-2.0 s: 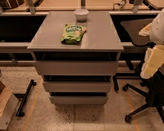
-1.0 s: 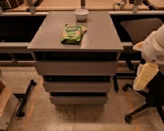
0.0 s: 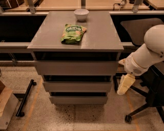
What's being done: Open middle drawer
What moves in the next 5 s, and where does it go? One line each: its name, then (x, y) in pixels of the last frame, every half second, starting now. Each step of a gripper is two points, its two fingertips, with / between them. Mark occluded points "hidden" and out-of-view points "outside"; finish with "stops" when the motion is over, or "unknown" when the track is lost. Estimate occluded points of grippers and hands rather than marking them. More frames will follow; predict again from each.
white gripper with yellow fingers: (119, 62)/(119, 94) (111, 67)/(112, 97) (103, 71)/(105, 100) (98, 75)/(100, 103) (98, 77)/(99, 105) (95, 77)/(95, 103) (94, 78)/(94, 102) (93, 78)/(92, 101) (94, 79)/(92, 100) (95, 80)/(92, 100) (96, 80)/(92, 101)

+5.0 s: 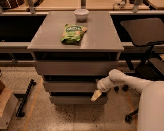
gray drawer: (77, 85) (77, 86) (77, 87) (77, 88) (77, 88) (77, 89) (77, 88) (77, 92) (77, 94) stops
white gripper with yellow fingers: (96, 80)/(92, 101) (95, 83)/(92, 98) (94, 86)/(92, 95) (93, 89)/(92, 94) (93, 89)/(92, 96) (92, 89)/(91, 98) (95, 84)/(92, 103) (96, 91)/(92, 109) (96, 92)/(91, 111) (96, 93)/(91, 112) (98, 98)/(93, 117)

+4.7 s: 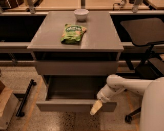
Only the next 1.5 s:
white gripper with yellow fingers: (97, 95)/(92, 114) (99, 99)/(93, 118) stops

